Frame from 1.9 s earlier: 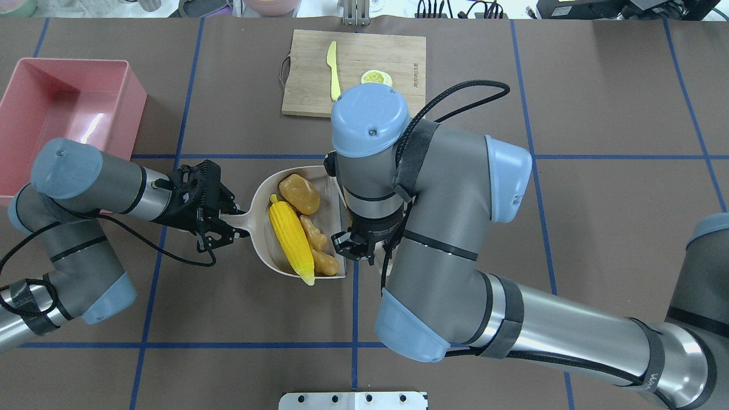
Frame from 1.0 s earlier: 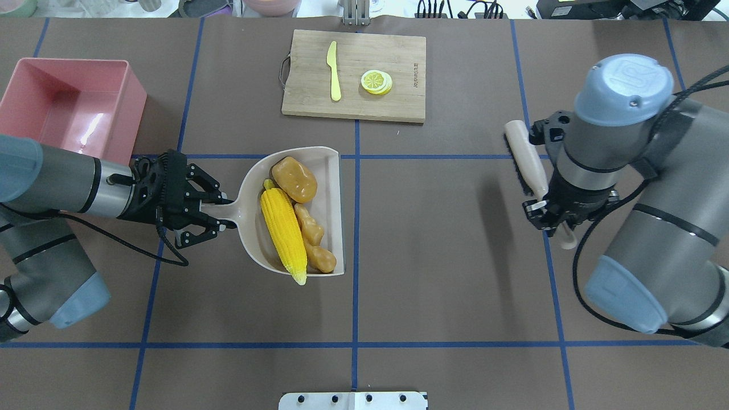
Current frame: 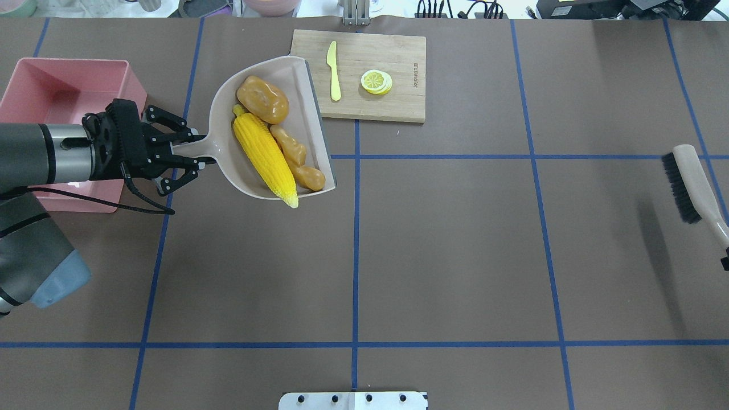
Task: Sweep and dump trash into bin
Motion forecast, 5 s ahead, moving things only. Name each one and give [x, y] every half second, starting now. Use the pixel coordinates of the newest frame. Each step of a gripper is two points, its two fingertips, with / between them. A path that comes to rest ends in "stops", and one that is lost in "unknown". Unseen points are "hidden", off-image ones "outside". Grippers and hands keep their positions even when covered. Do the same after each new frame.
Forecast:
white dustpan: [259, 132] [233, 105] [206, 82] [188, 65] [159, 67] [113, 86] [67, 105] [44, 121] [59, 132] [67, 131] [57, 103]
white brush with black bristles: [699, 197] [715, 218] [716, 228] [716, 231] [714, 232] [712, 233] stops
yellow corn cob: [264, 156] [243, 126] [217, 96] [199, 78] [170, 70] [118, 70] [66, 70] [45, 80] [74, 104] [96, 113] [97, 114]
brown potato: [262, 99] [227, 76] [190, 56] [168, 41] [140, 42] [96, 60] [52, 78] [25, 89] hidden [56, 190] [59, 189]
tan ginger root: [295, 159] [272, 120] [244, 84] [225, 63] [216, 52] hidden hidden hidden [93, 131] [101, 139] [101, 141]
robot's left gripper: [217, 144]/[221, 162] [196, 134]/[203, 149] [170, 119]/[180, 130] [154, 104]/[166, 114] [145, 103]/[157, 111] [85, 113]/[96, 113] [25, 143]/[30, 135] [44, 165]/[43, 151] [61, 165]/[57, 147] [66, 154]/[58, 134] [60, 142]/[53, 124]

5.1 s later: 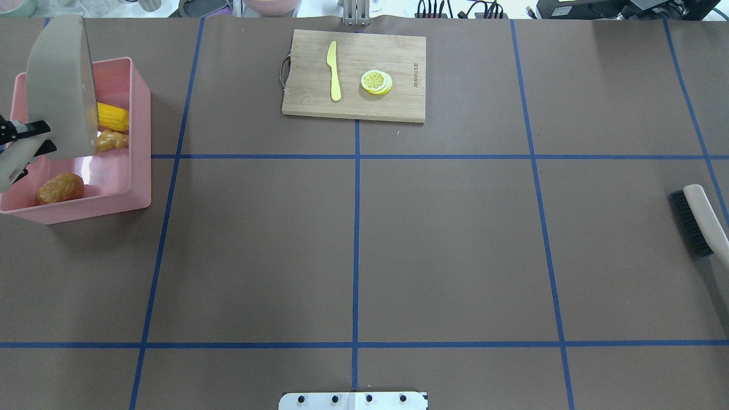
white dustpan: [55, 98] [67, 84] [86, 95] [105, 107] [170, 151] [237, 196] [264, 213] [272, 211] [276, 208] [284, 207] [293, 207]
robot's left gripper: [58, 143]/[52, 125] [52, 135]/[55, 131] [49, 128]/[58, 139] [64, 141]/[72, 156] [113, 141]/[119, 157] [193, 191]/[195, 207] [232, 219]/[231, 235] [238, 200]/[235, 216] [242, 201]/[240, 216] [250, 202]/[248, 216] [263, 202]/[261, 217]

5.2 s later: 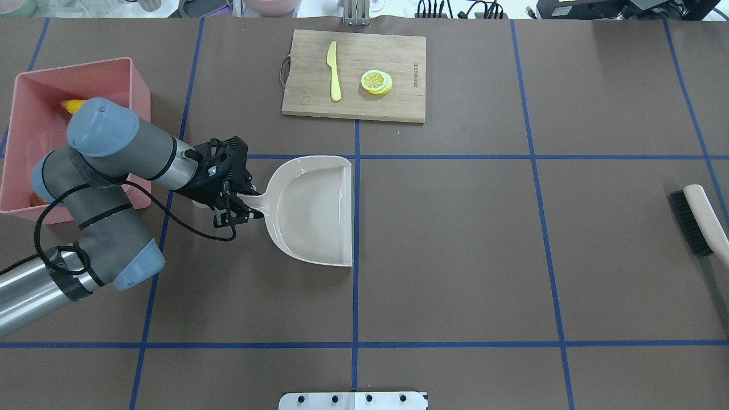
robot's left gripper: [264, 203]/[262, 218] [263, 204]/[260, 218] [261, 205]/[259, 219] [260, 205]/[258, 220] [259, 205]/[257, 220] [257, 203]/[255, 220] [244, 185]/[239, 226] [191, 145]/[192, 189] [125, 93]/[137, 137] [87, 79]/[104, 123] [44, 79]/[66, 120]

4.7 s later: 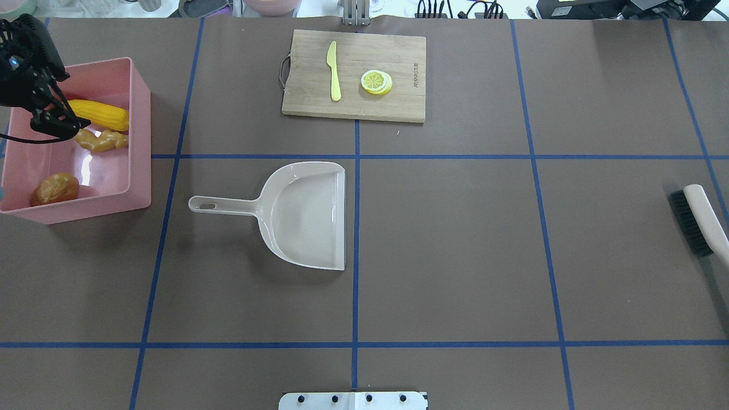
robot's left gripper: [76, 81]/[94, 124] [15, 82]/[39, 120] outside outside outside outside outside outside outside outside outside

